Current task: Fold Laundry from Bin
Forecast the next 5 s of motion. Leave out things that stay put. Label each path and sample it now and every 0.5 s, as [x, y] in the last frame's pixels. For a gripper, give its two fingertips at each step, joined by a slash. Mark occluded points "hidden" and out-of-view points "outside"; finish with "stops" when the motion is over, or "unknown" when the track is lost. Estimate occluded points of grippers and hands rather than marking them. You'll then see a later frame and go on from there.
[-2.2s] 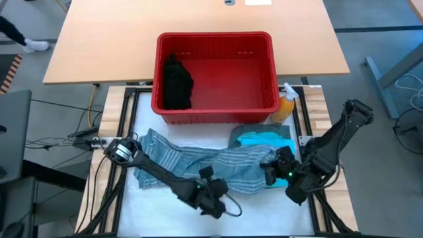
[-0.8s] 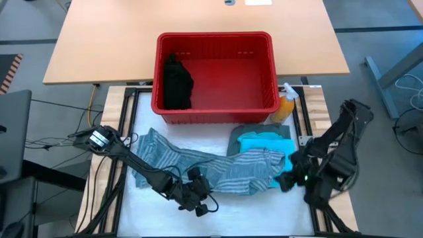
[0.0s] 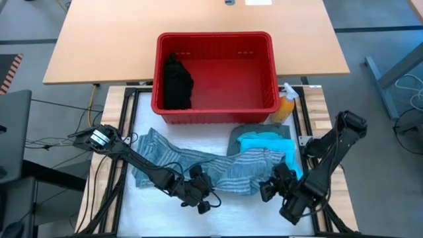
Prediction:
robot's right gripper: [259, 183]/[268, 178] [271, 180]/[272, 179] [287, 188]/[287, 188] [288, 186]/[290, 182] [277, 178]/[284, 173] [274, 178]/[279, 174] [268, 177]/[274, 174] [267, 176]/[274, 172] [273, 178]/[281, 173] [275, 170]/[284, 165] [278, 173]/[286, 169]

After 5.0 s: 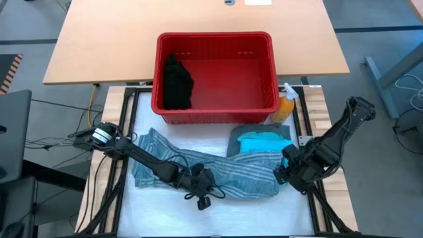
blue striped shorts: [206, 169] [205, 169] [204, 169] [204, 169] [202, 170] [195, 168] [183, 165] [181, 167] stops
robot's left gripper: [215, 189]/[215, 189] [214, 192]/[214, 192] [216, 190]/[216, 190] [209, 182]/[210, 187] [209, 181]/[210, 183] [214, 186]/[214, 187] [164, 151]/[164, 152] [158, 148]/[159, 149] [159, 165]/[159, 166] [187, 175]/[186, 176] [198, 168]/[194, 178]
robot's right gripper: [278, 173]/[286, 169] [273, 173]/[281, 169] [261, 174]/[268, 171] [260, 172]/[260, 171] [253, 167]/[253, 167] [227, 163]/[227, 163] [174, 145]/[175, 145] [152, 148]/[156, 147] [190, 157]/[199, 152] [219, 179]/[229, 173] [223, 191]/[233, 185]

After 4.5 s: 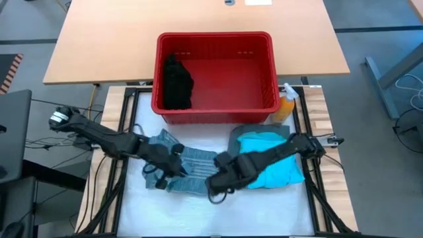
robot's left gripper: [187, 175]/[186, 176] [198, 168]/[194, 178] [192, 166]/[190, 176] [182, 164]/[182, 165] [149, 163]/[149, 163] [131, 173]/[131, 175] [134, 168]/[138, 174] [143, 167]/[147, 173] [169, 165]/[171, 172] [202, 157]/[201, 162] [216, 152]/[215, 159]
robot's right gripper: [219, 179]/[229, 173] [223, 191]/[233, 185] [225, 193]/[234, 185] [225, 192]/[232, 182] [223, 192]/[230, 183] [217, 197]/[225, 191] [209, 187]/[217, 185] [203, 180]/[211, 179] [207, 177]/[208, 177] [211, 183]/[214, 182] [207, 186]/[214, 183]

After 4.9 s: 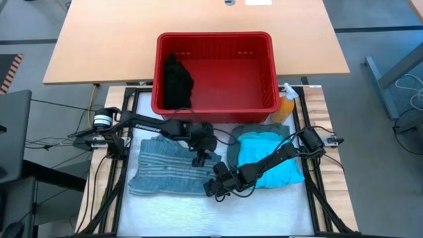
blue striped shorts: [175, 168] [177, 168] [178, 167] [178, 167] [176, 170] [175, 176] [176, 178] [176, 179] [177, 181] [180, 184] [182, 188]
robot's left gripper: [214, 153]/[212, 159] [216, 159]/[214, 164] [214, 163]/[214, 163] [214, 164]/[214, 164] [213, 166]/[213, 166] [217, 163]/[215, 169] [218, 160]/[215, 170] [221, 161]/[217, 171] [216, 168]/[213, 177] [214, 174]/[214, 174] [215, 161]/[215, 161]
robot's right gripper: [208, 186]/[215, 183] [209, 189]/[215, 184] [216, 200]/[224, 197] [209, 196]/[215, 197] [203, 191]/[206, 191] [211, 204]/[211, 204] [211, 205]/[212, 204] [212, 207]/[213, 207] [212, 207]/[213, 206] [224, 201]/[225, 201] [232, 196]/[232, 196]

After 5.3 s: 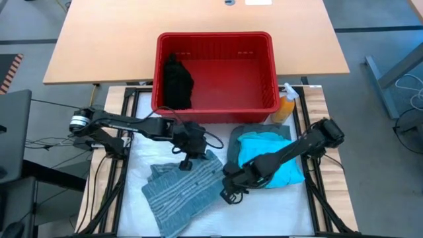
blue striped shorts: [183, 190] [182, 191] [180, 192] [179, 192] [178, 192] [180, 190] [185, 188] [189, 186] [200, 180] [204, 176] [199, 174]
robot's left gripper: [206, 157]/[206, 157] [197, 160]/[197, 160] [195, 165]/[195, 165] [195, 167]/[195, 167] [196, 165]/[196, 165] [193, 157]/[192, 164] [171, 183]/[167, 189] [187, 185]/[186, 186] [219, 175]/[219, 175] [198, 158]/[198, 158] [178, 163]/[178, 163]
robot's right gripper: [231, 190]/[231, 189] [225, 200]/[226, 198] [217, 175]/[222, 165] [208, 176]/[213, 165] [203, 178]/[206, 170] [206, 176]/[207, 175] [213, 175]/[214, 174] [214, 177]/[215, 176] [223, 185]/[224, 184] [222, 183]/[223, 182] [210, 173]/[211, 173]

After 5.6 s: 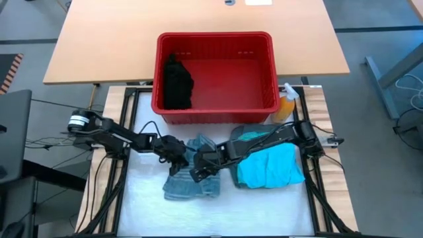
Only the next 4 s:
robot's left gripper: [188, 165]/[188, 165] [190, 167]/[190, 167] [188, 169]/[188, 169] [188, 166]/[188, 166] [186, 167]/[186, 167] [175, 152]/[175, 152] [181, 159]/[181, 159] [185, 160]/[185, 160] [184, 159]/[184, 159]
robot's right gripper: [200, 171]/[202, 171] [188, 173]/[194, 170] [186, 176]/[194, 170] [203, 178]/[207, 174] [191, 167]/[191, 167] [184, 165]/[185, 165] [185, 172]/[185, 172] [181, 185]/[181, 185] [180, 186]/[180, 186]

